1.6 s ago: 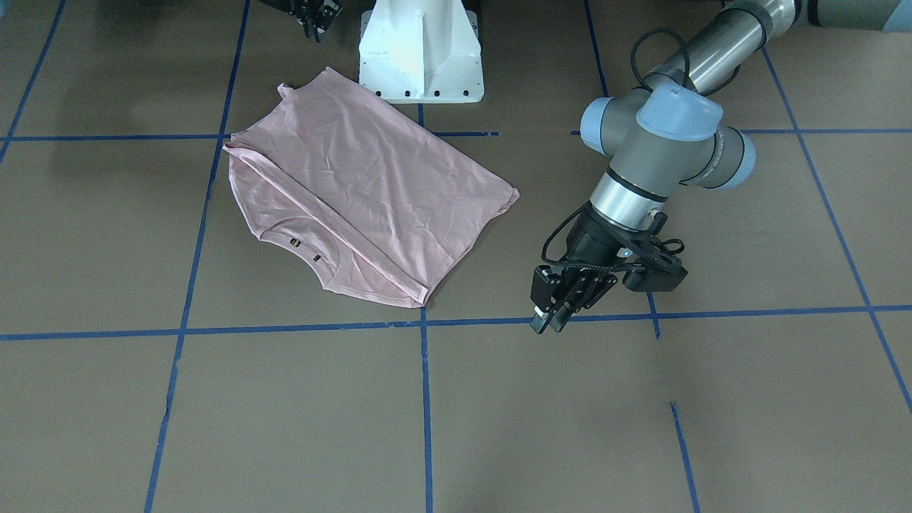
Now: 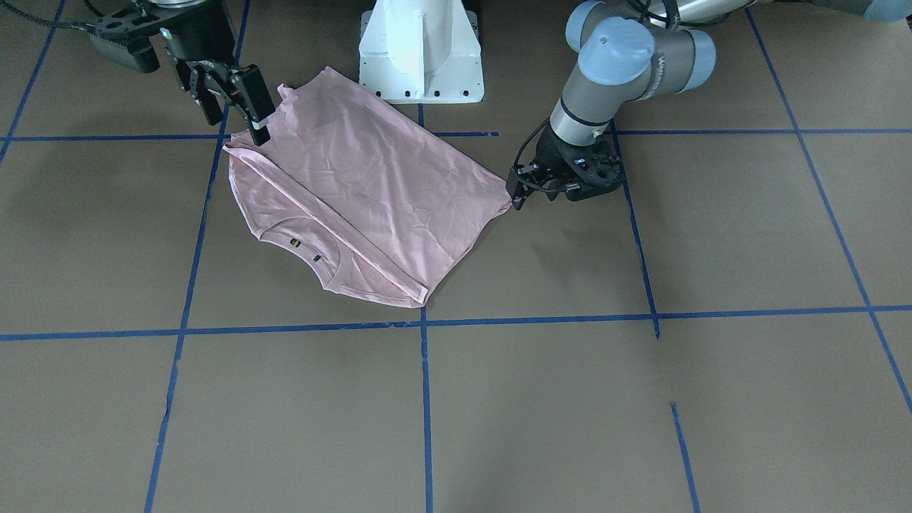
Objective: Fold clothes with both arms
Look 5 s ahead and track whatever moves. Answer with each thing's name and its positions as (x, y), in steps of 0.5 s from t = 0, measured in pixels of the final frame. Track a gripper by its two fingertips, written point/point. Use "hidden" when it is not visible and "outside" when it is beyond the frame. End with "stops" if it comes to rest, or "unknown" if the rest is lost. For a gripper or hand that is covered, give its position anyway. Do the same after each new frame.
pink T-shirt: (365, 192) (365, 192) (365, 192) (365, 192) (365, 192) (365, 192) (377, 201) (391, 211) (415, 240) (432, 262) (432, 262)
robot's left gripper: (547, 200)/(515, 208) (530, 204)/(500, 211) (526, 206)/(496, 214) (518, 195)/(489, 202) (517, 186)/(489, 192) (516, 185)/(489, 191) (504, 192)/(503, 192) (521, 214)/(520, 215) (544, 310)/(543, 310) (573, 380)/(558, 384) (572, 312)/(548, 316)
robot's right gripper: (262, 142)/(219, 124) (259, 149)/(214, 132) (261, 154)/(216, 136) (268, 153)/(222, 135) (277, 153)/(231, 137) (279, 151)/(233, 136) (279, 149)/(234, 133) (280, 147)/(235, 131) (286, 139)/(241, 125) (305, 134)/(259, 120) (360, 137)/(317, 125)

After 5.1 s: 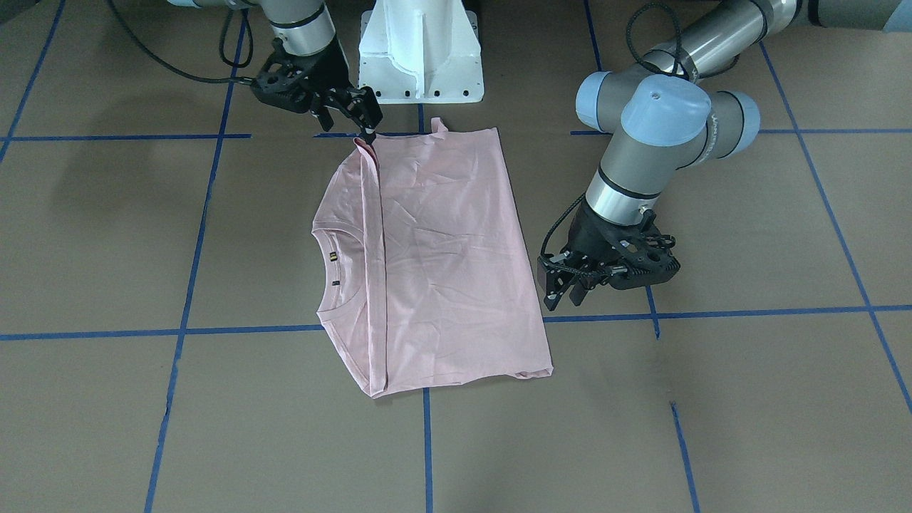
robot's left gripper: (572, 305)/(548, 309) (572, 300)/(548, 304) (570, 299)/(546, 304) (570, 299)/(545, 303) (568, 298)/(544, 302) (566, 297)/(542, 302) (563, 293)/(539, 298) (548, 274)/(525, 279) (508, 196)/(484, 202) (505, 144)/(479, 155) (503, 131)/(480, 143)
robot's right gripper: (370, 141)/(331, 129) (381, 158)/(350, 147) (377, 167)/(347, 155) (376, 167)/(348, 156) (376, 164)/(349, 154) (371, 163)/(355, 156) (370, 159)/(362, 156) (367, 156)/(365, 155) (370, 149)/(368, 148) stops

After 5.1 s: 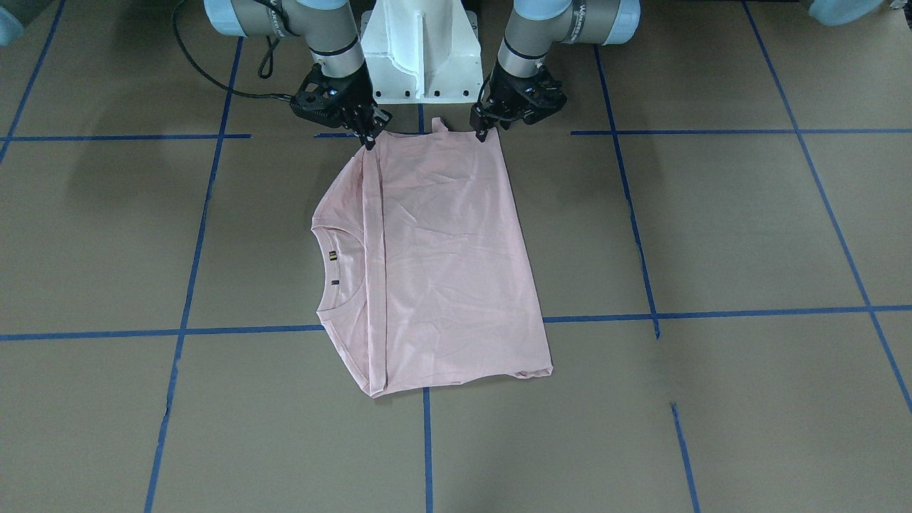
pink T-shirt: (432, 262) (432, 262) (432, 262) (432, 261) (431, 262) (429, 263) (441, 278) (454, 295) (468, 313) (475, 322) (475, 322)
robot's left gripper: (502, 131)/(479, 142) (499, 129)/(478, 138) (495, 133)/(483, 139) (489, 136)/(488, 136) (485, 90)/(485, 91) (503, 160)/(502, 160) (527, 235)/(526, 236) (532, 290)/(532, 290) (592, 370)/(583, 372) (610, 354)/(566, 361) (724, 322)/(673, 317)
robot's right gripper: (371, 147)/(370, 147) (371, 148)/(369, 147) (370, 148)/(369, 148) (370, 148)/(368, 148) (355, 123)/(353, 122) (355, 180)/(353, 179) (385, 265)/(383, 264) (393, 316)/(391, 315) (371, 377)/(349, 367) (373, 377)/(326, 358) (182, 371)/(136, 357)

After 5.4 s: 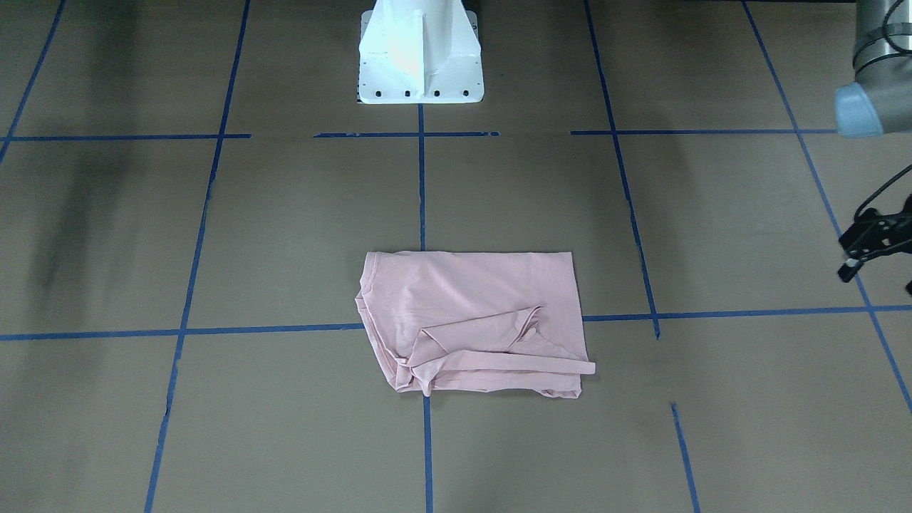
robot's left gripper: (901, 298)/(838, 284) outside outside outside outside outside outside outside outside outside outside

